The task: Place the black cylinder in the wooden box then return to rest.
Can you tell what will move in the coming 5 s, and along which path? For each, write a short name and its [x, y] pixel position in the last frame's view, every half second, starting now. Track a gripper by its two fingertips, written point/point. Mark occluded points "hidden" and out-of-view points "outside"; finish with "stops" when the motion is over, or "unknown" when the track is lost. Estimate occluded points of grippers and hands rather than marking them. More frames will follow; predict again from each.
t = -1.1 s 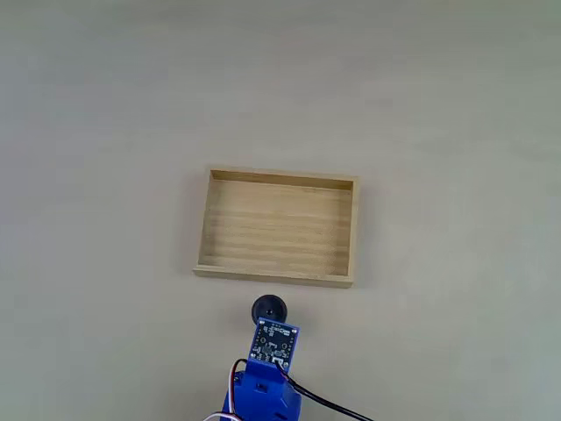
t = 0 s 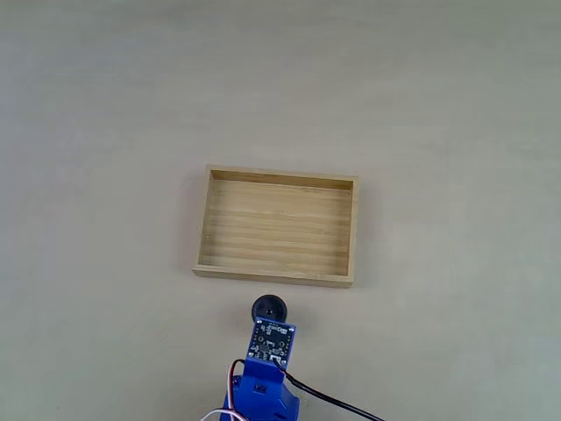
blue robot gripper: [265, 357]/[273, 358] [251, 336]/[281, 338] [243, 316]/[291, 322] [244, 307]/[297, 315] [246, 310]/[296, 316] [252, 313]/[290, 318] [256, 304]/[289, 308] [260, 275]/[295, 278] [269, 239]/[304, 244] [273, 227]/[307, 231] [273, 227]/[306, 231]

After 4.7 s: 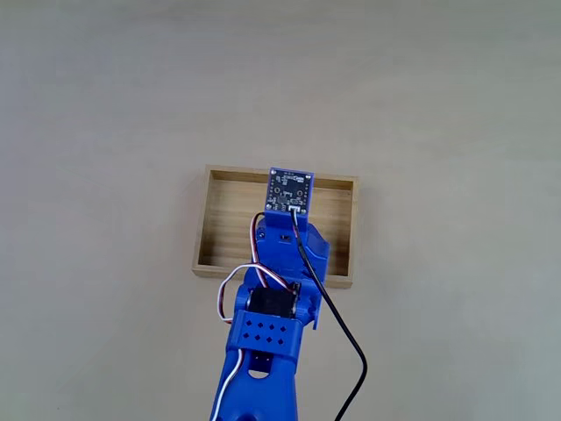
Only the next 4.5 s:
blue robot gripper: [273, 225]/[307, 229] [273, 228]/[306, 232] [265, 223]/[309, 228] [261, 217]/[312, 221] [275, 243]/[309, 246] [291, 285]/[300, 287] [281, 319]/[289, 321] [278, 332]/[286, 334] [276, 346]/[283, 347] [273, 356]/[280, 358]

